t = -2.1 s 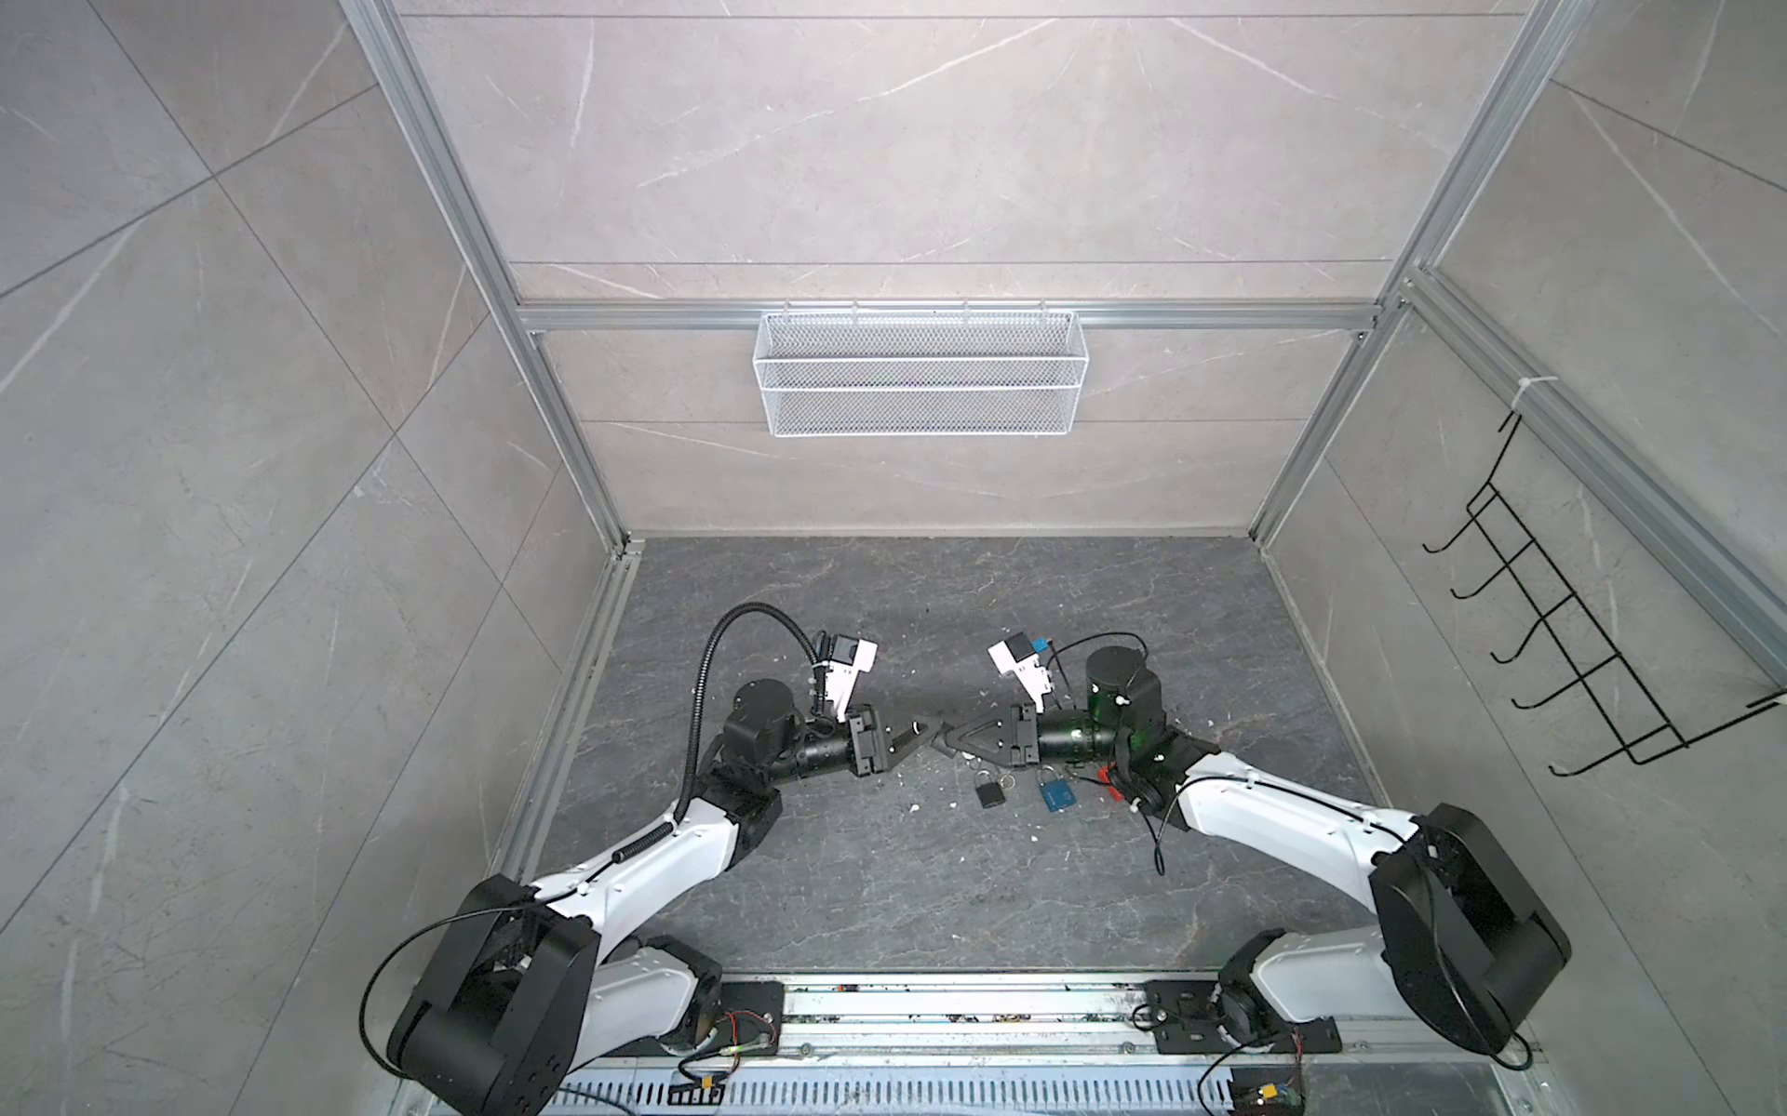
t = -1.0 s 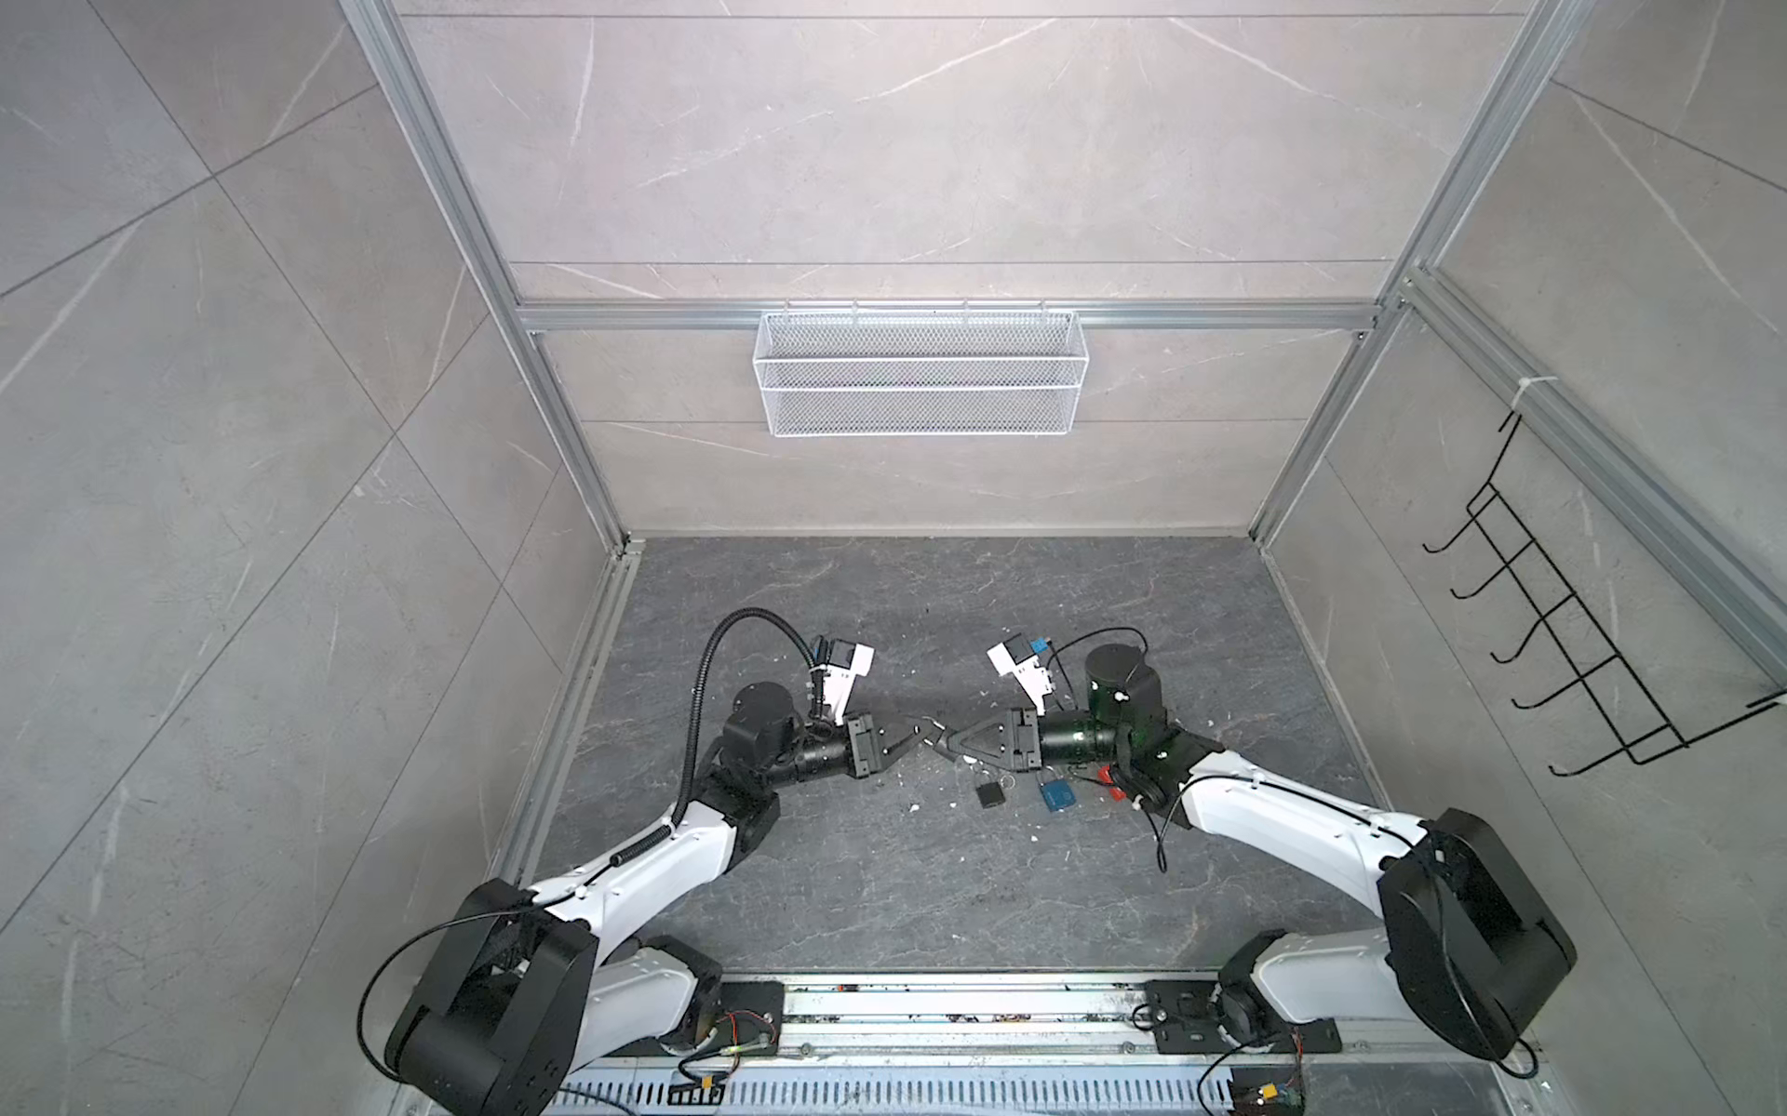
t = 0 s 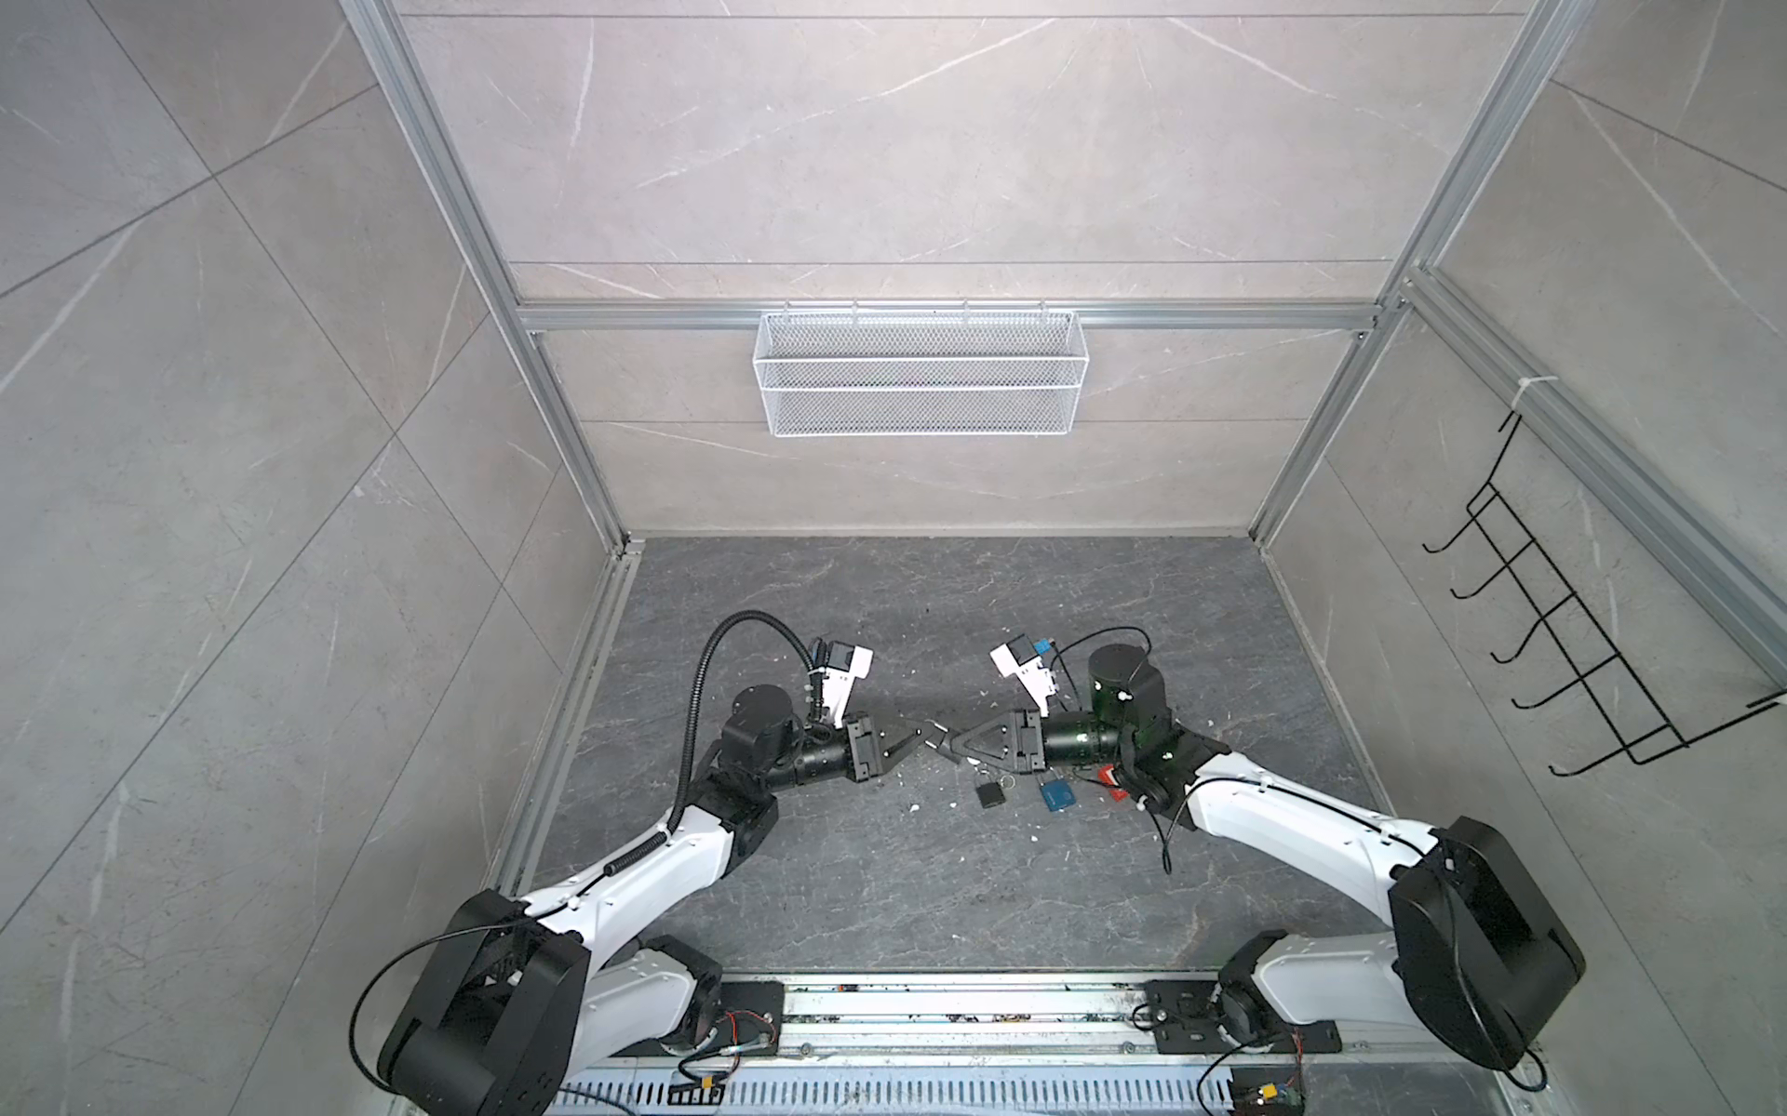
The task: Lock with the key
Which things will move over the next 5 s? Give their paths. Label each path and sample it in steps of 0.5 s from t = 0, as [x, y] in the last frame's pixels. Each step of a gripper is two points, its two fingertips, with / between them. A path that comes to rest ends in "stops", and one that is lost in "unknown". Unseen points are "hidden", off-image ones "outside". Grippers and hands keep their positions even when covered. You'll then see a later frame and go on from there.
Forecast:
black padlock: [933, 734] [931, 732] [934, 725] [935, 717] [940, 714] [959, 731] [966, 754] stops
small silver key: [949, 745] [947, 741] [950, 733] [951, 724] [954, 720] [973, 736] [980, 759] stops
left gripper: [921, 731]/[921, 739] [915, 727]/[915, 735] [913, 719]/[913, 729] [918, 711]/[919, 723] [920, 708]/[924, 721] [919, 718]/[928, 740] [937, 738]/[948, 754] [951, 746]/[959, 763] [962, 753]/[968, 768] stops

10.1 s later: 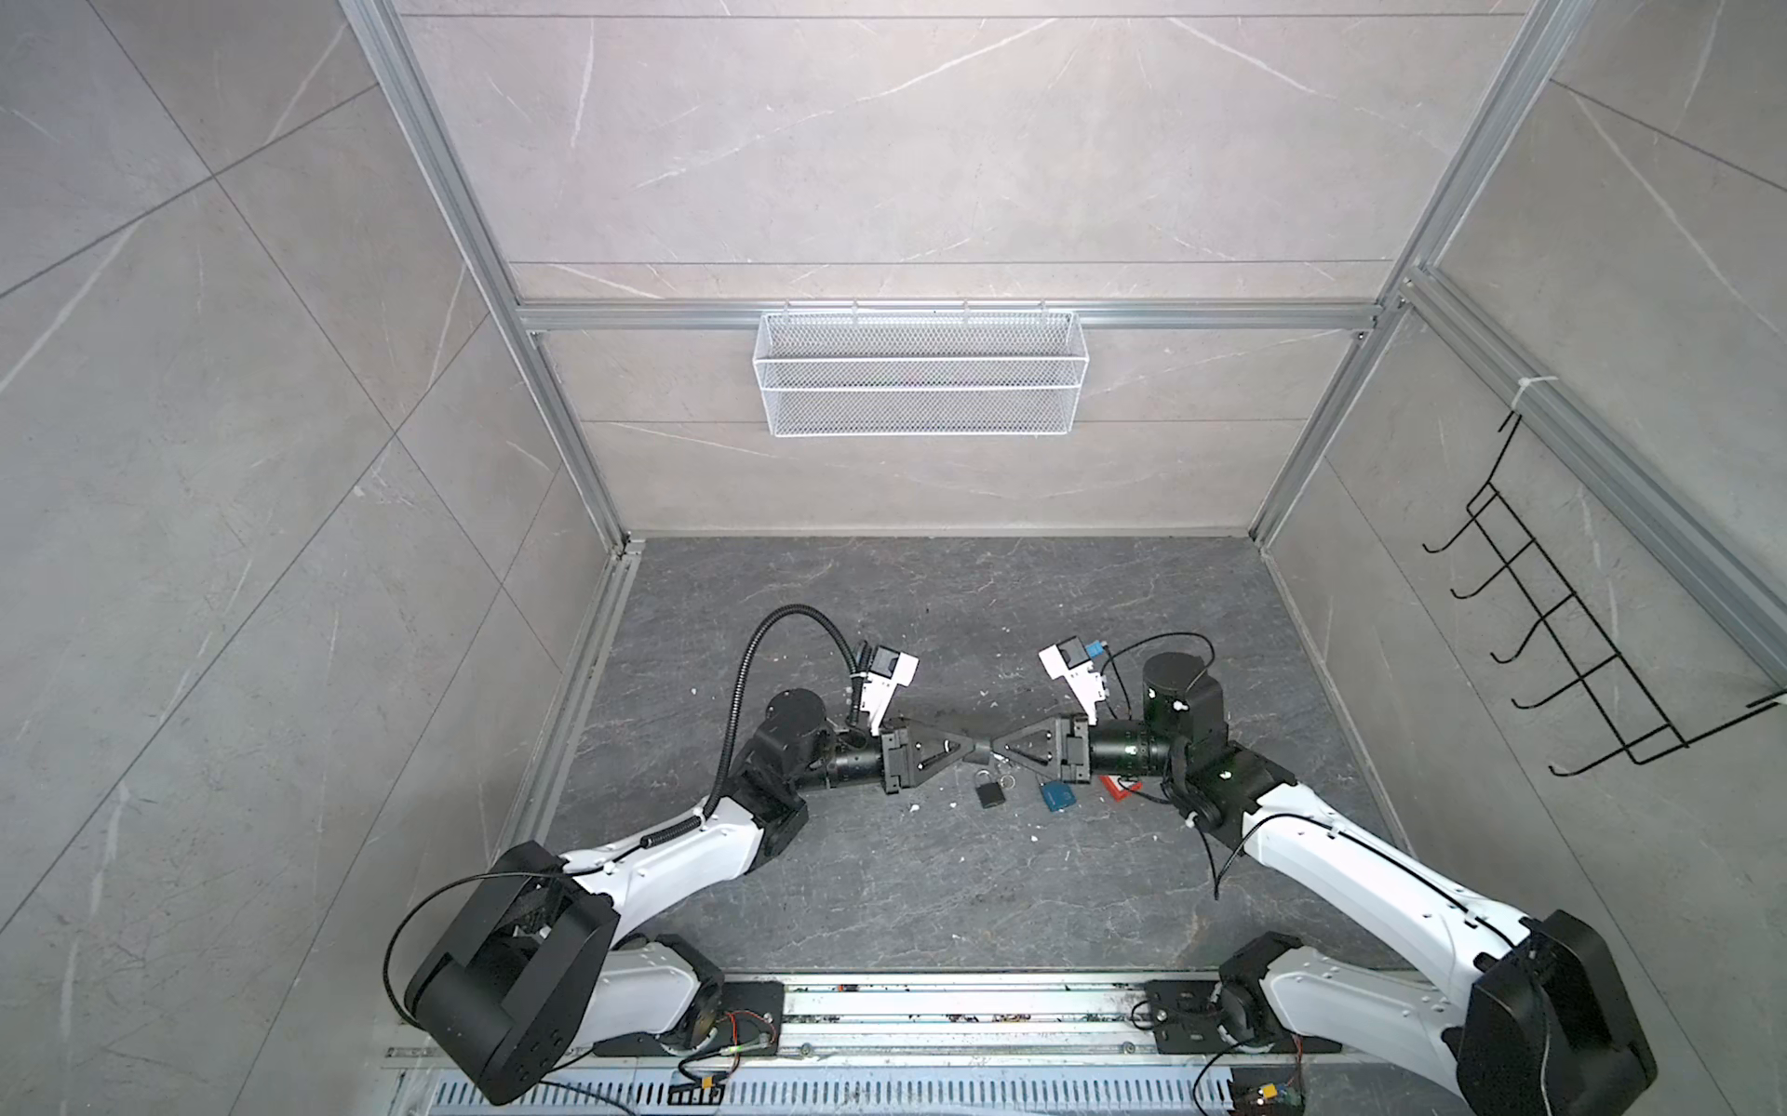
black padlock: [972, 748] [972, 748] [972, 748] [952, 737] [927, 776] [921, 815] [926, 814] [914, 812] [908, 799] stops
left gripper: [966, 739]/[969, 753] [966, 739]/[966, 753] [966, 739]/[966, 753] [947, 728]/[949, 742] [928, 768]/[921, 784] [927, 807]/[914, 819] [932, 804]/[918, 815] [919, 801]/[905, 810] [921, 788]/[899, 793] [922, 779]/[892, 778] [913, 754]/[886, 764]
right gripper: [994, 739]/[994, 751] [994, 739]/[994, 751] [997, 742]/[997, 751] [1005, 742]/[1005, 753] [1012, 733]/[1012, 744] [993, 744]/[996, 753] [964, 757]/[964, 765] [942, 775]/[944, 783] [939, 784]/[940, 792] [934, 779]/[936, 789] [929, 769]/[929, 780]

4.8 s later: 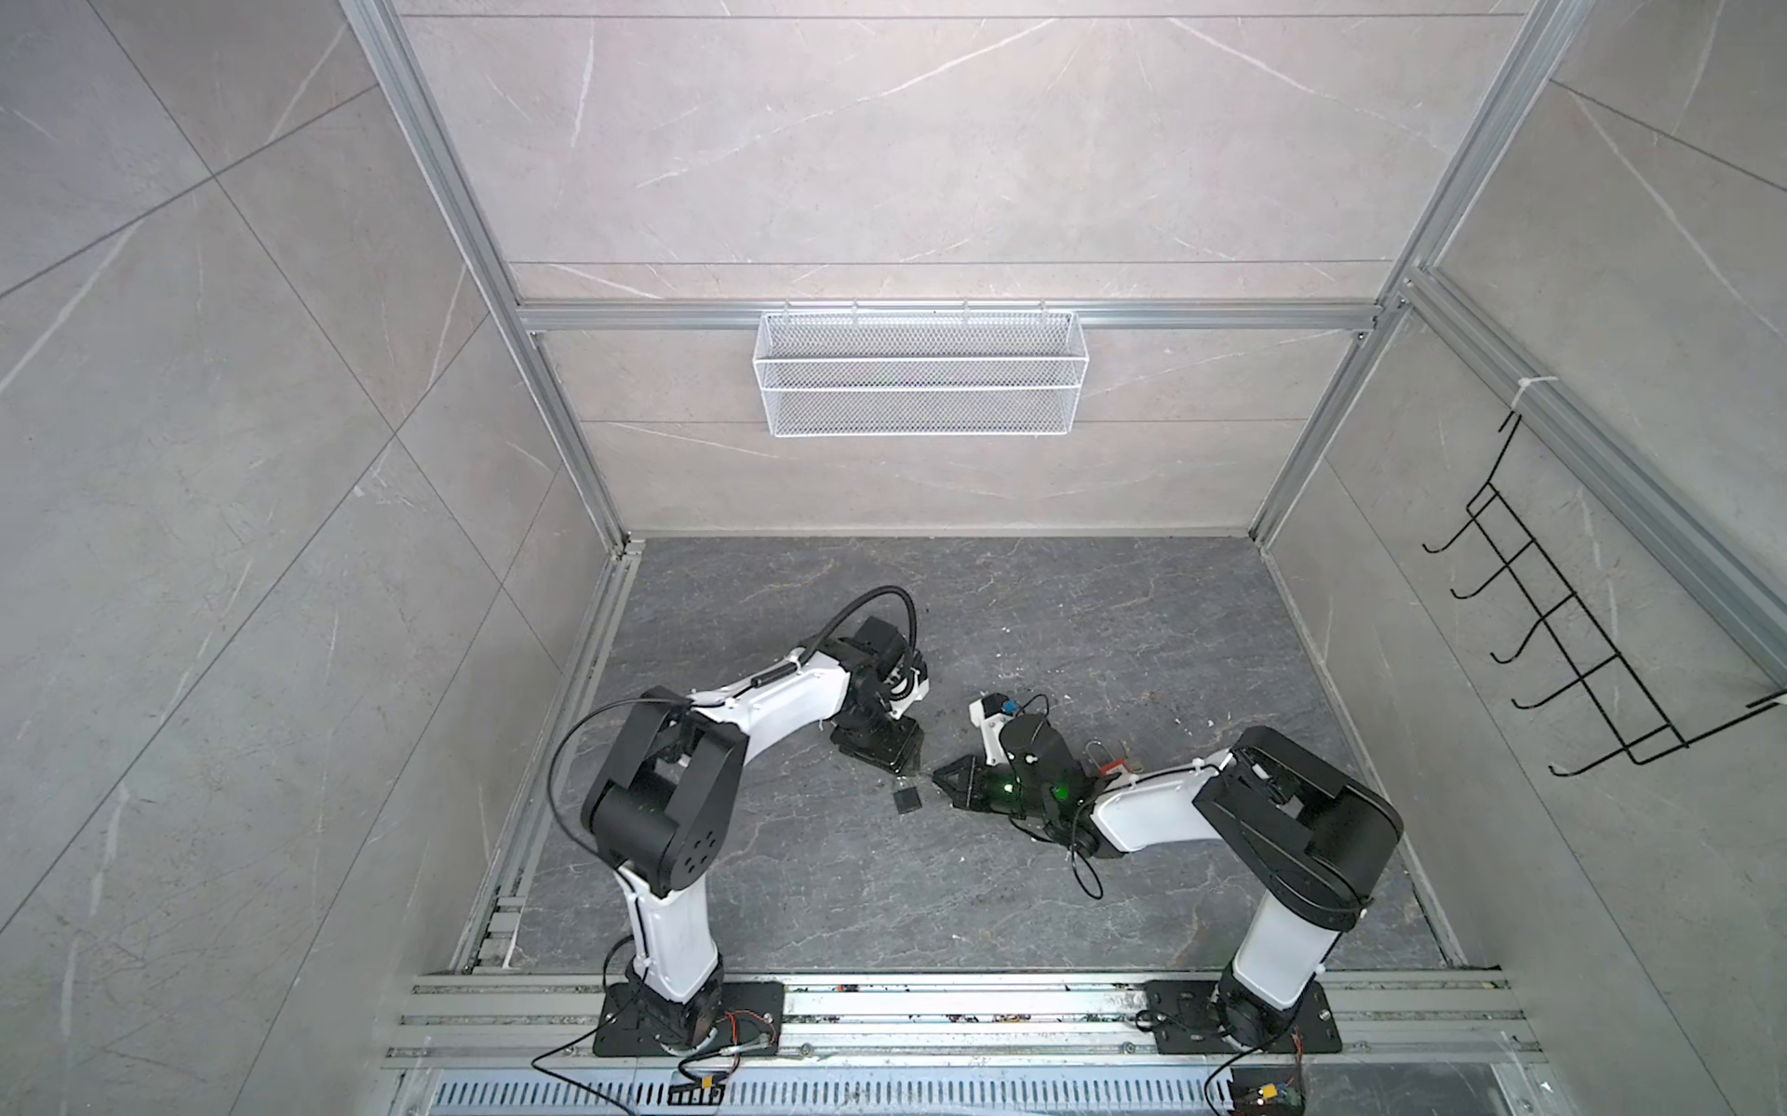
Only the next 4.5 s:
left gripper: [919, 770]/[888, 767] [901, 723]/[883, 757] [902, 715]/[885, 756] [895, 724]/[885, 768] [852, 704]/[856, 756] [788, 688]/[699, 695] [751, 696]/[651, 709] stops
right gripper: [933, 770]/[933, 781] [920, 768]/[923, 779] [916, 772]/[921, 788] [945, 746]/[970, 797] [1010, 728]/[1033, 788] [1056, 708]/[1068, 765] [1095, 686]/[1097, 748] [1145, 673]/[1131, 729] stops

